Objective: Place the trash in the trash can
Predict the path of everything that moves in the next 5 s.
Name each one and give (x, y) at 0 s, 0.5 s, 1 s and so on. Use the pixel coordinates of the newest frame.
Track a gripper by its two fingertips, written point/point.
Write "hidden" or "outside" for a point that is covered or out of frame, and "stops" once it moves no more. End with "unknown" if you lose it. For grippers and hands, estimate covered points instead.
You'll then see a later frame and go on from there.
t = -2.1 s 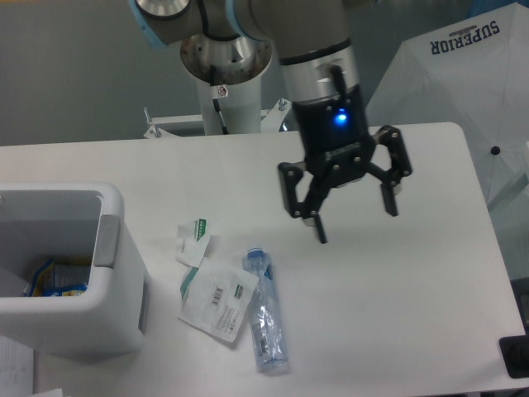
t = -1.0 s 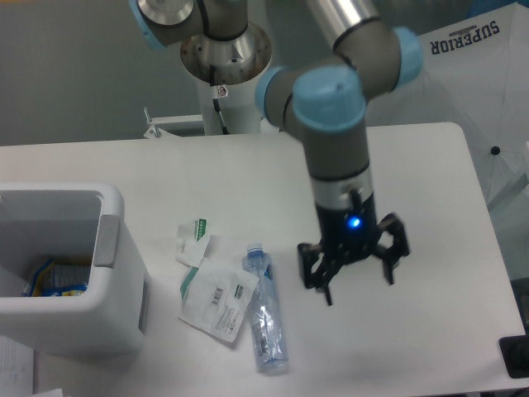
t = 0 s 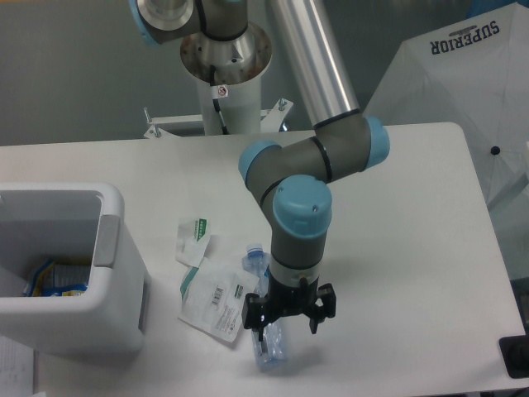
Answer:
clear plastic bottle: (265, 310) (265, 310) (265, 310) (265, 310) (265, 310) (265, 310) (265, 310) (266, 311) (269, 312) (279, 326) (293, 343)
white and green plastic wrapper: (212, 289) (212, 289) (212, 289) (212, 289) (212, 289) (212, 289) (212, 289) (213, 289) (213, 289) (210, 293) (206, 299)
gripper: (310, 330)/(261, 336) (301, 336)/(254, 342) (297, 341)/(250, 347) (295, 342)/(249, 349) (293, 343)/(250, 349) (290, 343)/(250, 349) (287, 344)/(253, 350) (284, 345)/(255, 350) (288, 349)/(259, 354) (300, 357)/(267, 363) (332, 383)/(293, 394)

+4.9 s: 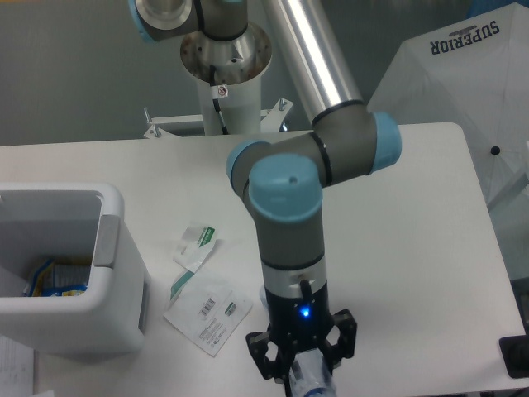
clear plastic bottle: (292, 344) (294, 336) (250, 321) (130, 295) (34, 278) (16, 271) (21, 274) (24, 268) (33, 252) (60, 262) (70, 261)
gripper: (327, 381)/(288, 392) (331, 369)/(287, 385) (310, 345)/(257, 359) (136, 333)/(73, 334) (4, 303)/outside outside (16, 307)/outside (20, 280)/outside (33, 263)/outside (49, 261)/outside (146, 245)/(71, 246)

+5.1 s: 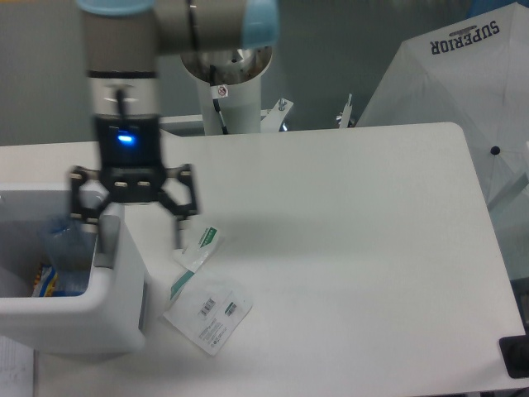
white and green plastic wrapper: (206, 299) (206, 299) (206, 299) (206, 299) (206, 299) (206, 299) (207, 299) (209, 300) (221, 296) (195, 273) (239, 276)
gripper: (186, 245)/(116, 249) (283, 234)/(230, 247) (276, 216)/(228, 213) (245, 211)/(211, 192) (223, 222)/(197, 197) (218, 237)/(194, 210) (217, 245)/(193, 219) (209, 241)/(204, 236) (215, 238)/(215, 238) (220, 210)/(220, 210) (237, 195)/(237, 195)

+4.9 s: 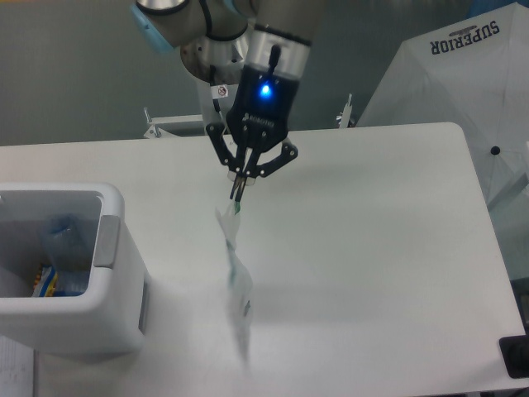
white and green plastic wrapper: (238, 283) (248, 222) (222, 190) (196, 193) (154, 202) (85, 201) (42, 180) (28, 195) (29, 229) (39, 258) (56, 271)
gripper: (236, 197)/(236, 197) (210, 162)/(210, 162) (150, 121)/(150, 121) (149, 139)/(149, 139) (80, 150)/(80, 150) (34, 138)/(34, 138) outside outside outside (10, 205)/(10, 205) (35, 232)/(35, 232)

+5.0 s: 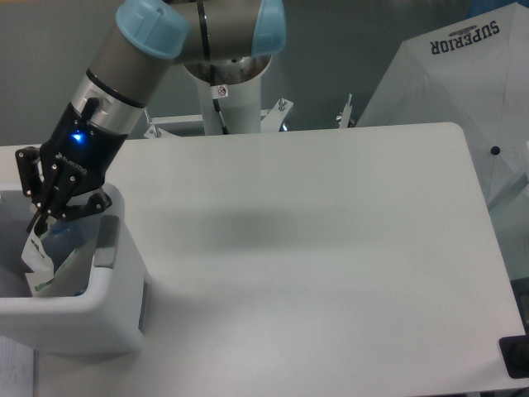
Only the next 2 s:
white and green plastic wrapper: (56, 271) (43, 277) (36, 290) stops
gripper: (35, 232)/(35, 232) (52, 242)/(23, 223) (76, 243)/(19, 208) (215, 255)/(154, 234) unknown

